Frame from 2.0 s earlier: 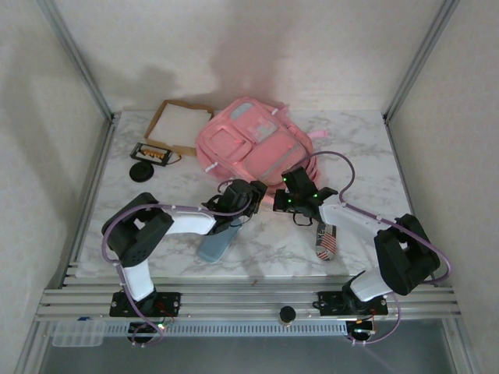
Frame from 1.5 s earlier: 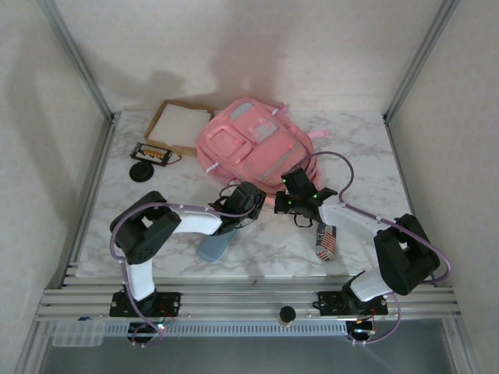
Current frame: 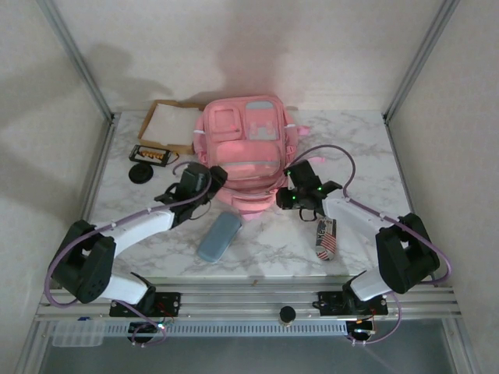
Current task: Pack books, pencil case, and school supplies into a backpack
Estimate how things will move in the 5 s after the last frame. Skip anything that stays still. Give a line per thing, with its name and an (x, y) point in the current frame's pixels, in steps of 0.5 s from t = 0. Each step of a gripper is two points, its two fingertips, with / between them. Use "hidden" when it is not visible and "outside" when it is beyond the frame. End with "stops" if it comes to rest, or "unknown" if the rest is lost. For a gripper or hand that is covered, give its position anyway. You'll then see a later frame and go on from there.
robot's left gripper: (218, 184)/(229, 174) (242, 205)/(251, 192) (241, 203)/(248, 192) (219, 193)/(225, 183) (219, 193)/(225, 183) (219, 193)/(225, 183) (220, 193)/(227, 182) (242, 196)/(248, 185) (250, 196)/(252, 192) (247, 193)/(247, 193) (210, 188)/(210, 188)
robot's right gripper: (281, 196)/(286, 195) (269, 185)/(281, 183) (262, 185)/(275, 183) (249, 192)/(258, 189) (253, 193)/(257, 191) (256, 196)/(258, 195) (257, 196)/(257, 196) (259, 195)/(259, 194) (262, 194)/(262, 193) (272, 189)/(273, 189) (287, 174)/(288, 174)

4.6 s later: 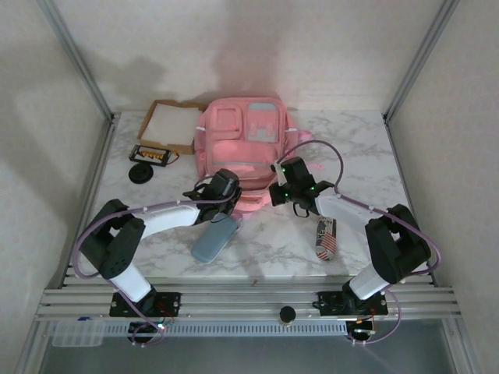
robot's left gripper: (242, 193)/(242, 192) (207, 187)/(207, 187) (232, 205)/(244, 187) (251, 203)/(259, 188) (249, 197)/(250, 196) (215, 192)/(215, 191) (201, 188)/(201, 188) (190, 179)/(198, 169) (225, 172)/(238, 165) (245, 171)/(260, 165) (268, 175)/(282, 168)
robot's right gripper: (274, 187)/(275, 187) (289, 173)/(290, 173) (285, 173)/(286, 173) (284, 174)/(285, 174) (287, 175)/(287, 175) (285, 172)/(285, 171) (286, 166)/(286, 166) (284, 148)/(300, 150) (274, 143)/(283, 146) (274, 141)/(274, 142) (280, 144)/(281, 144)

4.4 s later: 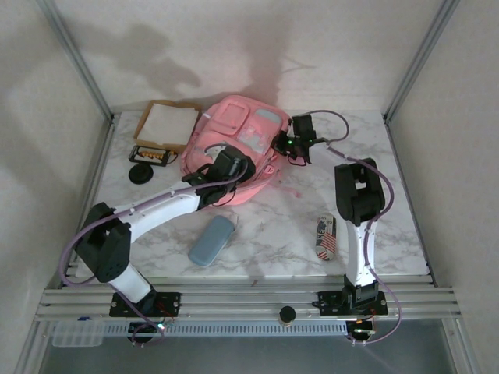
pink backpack: (235, 150) (244, 155) (251, 155) (258, 155) (260, 154) (260, 154) (260, 154) (260, 154) (260, 154) (262, 154) (266, 155)
robot's left gripper: (241, 171)/(255, 165) (265, 173)/(279, 167) (271, 195)/(280, 190) (259, 190)/(265, 187) (281, 171)/(289, 169) (285, 173)/(294, 173) (284, 174)/(294, 173) (284, 174)/(291, 173) (286, 173)/(287, 173) (281, 174)/(281, 174) (258, 192)/(259, 192)
robot's right gripper: (273, 142)/(273, 142) (279, 142)/(279, 142) (286, 147)/(287, 147) (295, 154)/(295, 154) (294, 153)/(294, 154) (293, 151)/(293, 151) (293, 151)/(293, 152) (293, 151)/(293, 152) (294, 150)/(294, 150) (295, 149)/(295, 150) (299, 147)/(299, 147)

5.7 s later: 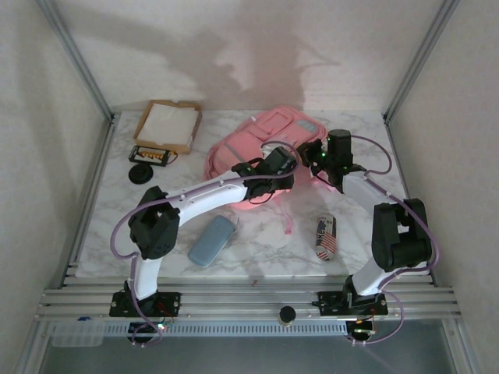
pink backpack: (266, 155) (266, 155) (266, 155) (266, 155) (267, 155) (268, 156) (269, 156) (272, 156) (279, 157) (276, 157) (273, 157)
robot's left gripper: (284, 179)/(295, 179) (287, 177)/(296, 177) (287, 176)/(291, 175) (286, 177)/(286, 177) (258, 195)/(258, 195) (262, 193)/(263, 193) (263, 193)/(263, 193) (259, 191)/(259, 191) (242, 183)/(242, 183) stops
robot's right gripper: (298, 147)/(298, 147) (298, 146)/(298, 147) (298, 146)/(299, 146) (299, 146)/(299, 147) (301, 151)/(302, 151) (286, 156)/(297, 169) (267, 174)/(273, 183) (275, 175)/(275, 175) (297, 174)/(297, 174) (278, 169)/(292, 166) (274, 178)/(291, 165)

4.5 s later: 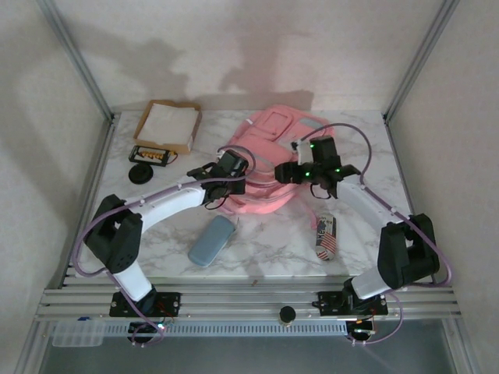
pink backpack: (276, 157) (273, 157) (273, 157) (273, 157) (273, 156) (274, 157) (278, 160) (281, 161) (282, 161) stops
robot's left gripper: (242, 182)/(242, 182) (239, 182)/(239, 182) (238, 181)/(238, 181) (238, 181)/(238, 181) (235, 179)/(236, 179) (230, 175)/(230, 175) (216, 164)/(216, 164) (222, 173)/(227, 173) (245, 163)/(260, 174) (267, 167)/(270, 170) (269, 166)/(270, 167)
robot's right gripper: (277, 170)/(292, 167) (273, 178)/(291, 165) (256, 191)/(268, 165) (252, 191)/(259, 164) (252, 177)/(254, 166) (255, 170)/(255, 169) (280, 165)/(280, 164) (284, 168)/(285, 167) (283, 168)/(284, 168) (284, 166)/(285, 165) (291, 159)/(306, 156)

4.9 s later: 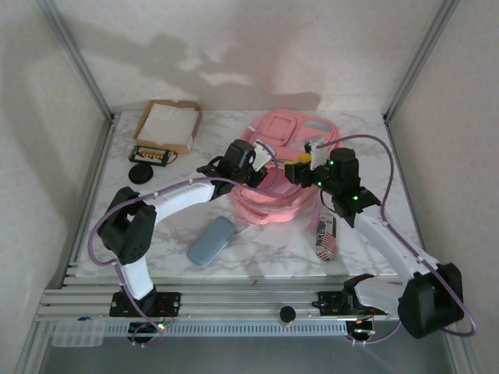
pink backpack: (285, 164) (287, 164) (279, 160) (265, 154) stops
robot's left gripper: (269, 167)/(270, 168) (273, 167)/(273, 168) (267, 160)/(268, 160) (263, 152)/(264, 152) (272, 164)/(277, 167) (234, 172)/(243, 174) (233, 182)/(242, 184) (238, 186)/(247, 189) (247, 186)/(256, 191) (254, 189)/(257, 191) (253, 188)/(253, 188)
robot's right gripper: (287, 161)/(300, 155) (279, 197)/(290, 204) (289, 203)/(291, 204) (297, 179)/(300, 180) (282, 162)/(289, 167) (270, 164)/(277, 168) (265, 174)/(269, 177) (269, 166)/(269, 166) (269, 162)/(269, 162) stops

